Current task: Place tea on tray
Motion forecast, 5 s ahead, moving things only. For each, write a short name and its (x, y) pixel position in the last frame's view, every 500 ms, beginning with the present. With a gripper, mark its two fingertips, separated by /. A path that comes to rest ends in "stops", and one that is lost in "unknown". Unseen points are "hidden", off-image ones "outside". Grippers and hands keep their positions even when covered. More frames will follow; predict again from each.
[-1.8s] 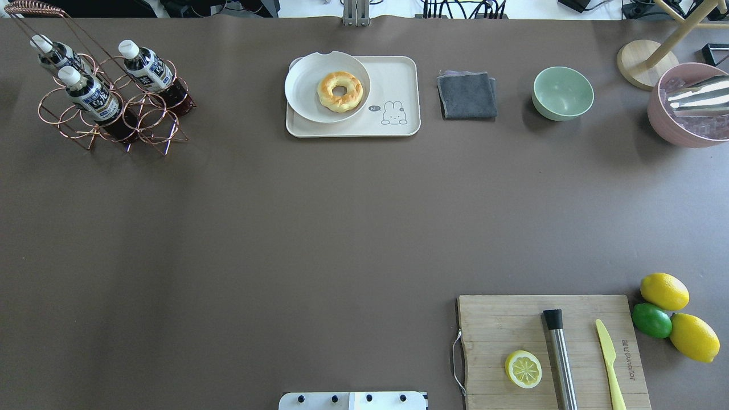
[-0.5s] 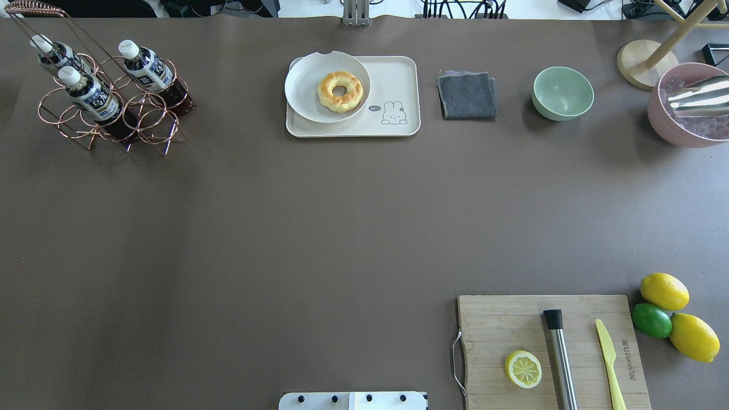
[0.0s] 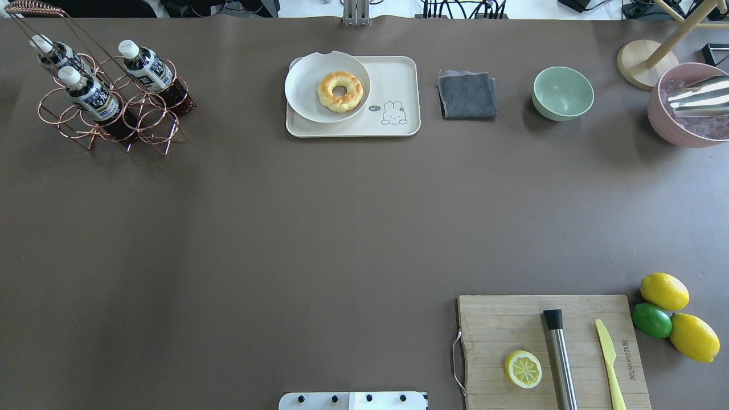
dark tea bottle with white cap: (100, 106) (100, 106) (100, 106) (100, 106) (100, 106) (100, 106) (100, 106) (99, 104) (99, 103) (82, 88) (80, 81)
robot's left gripper: outside outside outside outside (16, 91)/(60, 99) (43, 84)/(80, 90) (55, 72)/(88, 77) (57, 75)/(85, 79) (62, 71)/(78, 74) (19, 40)/(37, 43) outside/(9, 17)

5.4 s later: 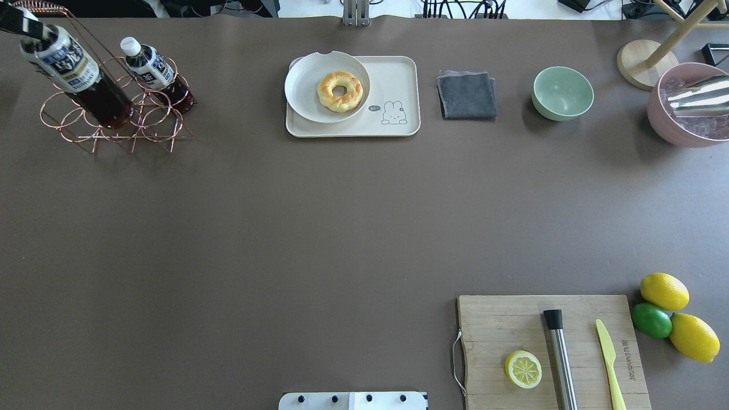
dark tea bottle with white cap: (79, 76) (222, 136) (345, 186) (352, 191) (359, 195) stops
robot's left gripper: (108, 51)/(127, 56) (262, 114)/(280, 119) (331, 160)/(348, 166) (339, 168)/(356, 174) (338, 166)/(361, 175) (299, 143)/(349, 160) (172, 110)/(225, 121) (32, 108)/(85, 123) outside outside outside
robot's right gripper: outside outside outside outside outside outside outside (708, 109)/outside (518, 110)/(560, 107) (387, 148)/(441, 145) (346, 166)/(399, 162)

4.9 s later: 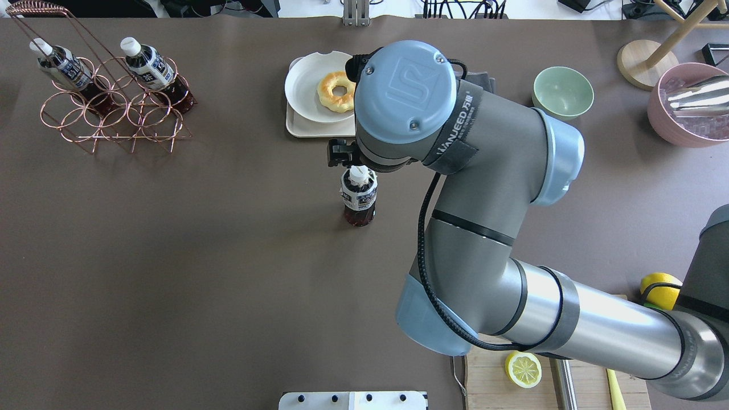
dark tea bottle with white cap: (359, 195) (359, 195) (359, 195) (359, 195) (359, 195) (365, 172) (378, 129) (390, 85) (400, 68) (400, 73) (398, 79)
robot's right gripper: (351, 162)/(405, 158) (340, 176)/(391, 172) (340, 181)/(384, 176) (334, 178)/(376, 173) (340, 178)/(377, 174) (347, 171)/(365, 169) (358, 123)/(377, 120) (387, 47)/(405, 45) (397, 32)/(413, 31) (393, 40)/(410, 39) (391, 49)/(407, 48)

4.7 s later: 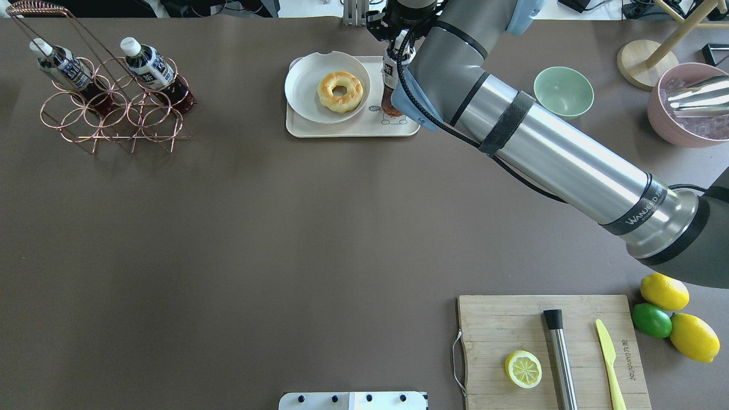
robot's right gripper: (391, 46)/(407, 44) (391, 50)/(407, 49) (381, 43)/(419, 40) (398, 25)/(445, 23) (503, 32)/(550, 27) (651, 100)/(692, 90) outside outside outside stops

